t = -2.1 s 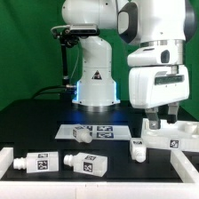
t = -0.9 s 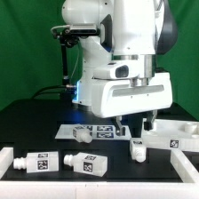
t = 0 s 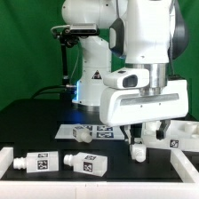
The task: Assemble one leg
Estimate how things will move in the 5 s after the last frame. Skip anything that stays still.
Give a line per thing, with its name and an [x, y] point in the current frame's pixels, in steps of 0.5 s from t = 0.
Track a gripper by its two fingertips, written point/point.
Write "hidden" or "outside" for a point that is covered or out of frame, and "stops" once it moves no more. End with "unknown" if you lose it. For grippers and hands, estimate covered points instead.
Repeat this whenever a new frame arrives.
white table leg: [138, 150] [138, 150] [138, 150] [124, 137] [114, 126] [116, 124] [116, 131] [116, 131] stops
gripper: [133, 144]/[158, 139] [127, 151]/[152, 147] [127, 157]/[148, 153] [126, 156]/[137, 153] [112, 128]/[123, 126] [112, 128]/[124, 127] [112, 137]/[122, 135] [112, 138]/[126, 137] [97, 124]/[121, 120] [96, 126]/[121, 120] [87, 135]/[110, 127]

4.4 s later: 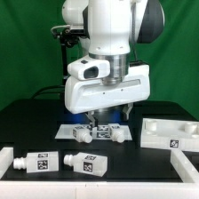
white table leg: [87, 164] [87, 164] [87, 164] [87, 164] [87, 164] [88, 162] [79, 152] [63, 136] [49, 140] stops
gripper: [96, 126]/[121, 120] [86, 134]/[109, 126] [88, 136]/[110, 128] [77, 165]/[98, 154] [78, 171]/[98, 159] [83, 167]/[92, 162] [62, 146]/[72, 142] [55, 139]/[65, 135] [41, 142]/[52, 139] [40, 143]/[51, 140] [44, 131]/[69, 127]

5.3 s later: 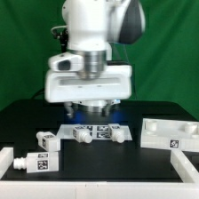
white square tabletop: [174, 135] [174, 135] [174, 135] [174, 135] [174, 135] [175, 135] [173, 133] [161, 117] [149, 111] [139, 110] [132, 126]
gripper: [74, 118]/[100, 116] [86, 122]/[112, 120] [125, 120]/[150, 121] [132, 122]/[157, 123] [143, 130]/[167, 132] [136, 133]/[159, 134] [145, 133]/[150, 134] [131, 116]/[133, 116] [112, 102]/[115, 102] [100, 111]/[103, 111] [97, 111]/[99, 111]

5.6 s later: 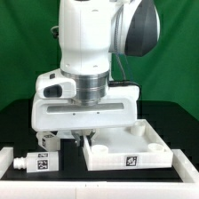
white square tabletop: [125, 146] [132, 156] [139, 166] [142, 169] [141, 169] stops
gripper: [83, 145]/[86, 145] [83, 147]/[86, 147] [96, 168]/[99, 168] [97, 171]/[101, 171] [91, 171]/[105, 172] [73, 139]/[105, 140] [72, 138]/[104, 139] [47, 139]/[76, 135] [46, 140]/[75, 135] [46, 134]/[72, 129] [39, 144]/[65, 138]

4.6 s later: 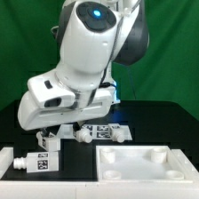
white table leg: [49, 141] [49, 141] [49, 141] [49, 141] [64, 131] [78, 120] [81, 121] [119, 117] [137, 126] [151, 133] [171, 140]
gripper: [47, 135]/[73, 130] [37, 142]/[62, 136] [36, 143]/[62, 137] [37, 144]/[61, 139] [49, 143]/[60, 140] [74, 118]/[86, 116] [69, 122]/[81, 120] [108, 111]/[121, 110] [120, 117]/[132, 117] [157, 123]/[170, 124] [161, 129]/[175, 130]

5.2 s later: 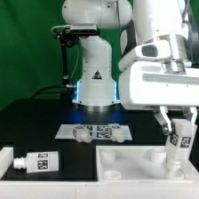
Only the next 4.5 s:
white table leg: [180, 143] [177, 149] [180, 151] [182, 153] [178, 155] [179, 155] stops
gripper: [173, 133]/[186, 133] [171, 139]/[184, 139] [175, 142]/[188, 142] [173, 144]/[186, 144] [171, 146]/[184, 146] [164, 146]/[190, 147] [169, 145]/[197, 144] [175, 150]/outside [163, 153]/[195, 148] [172, 151]/[187, 150]

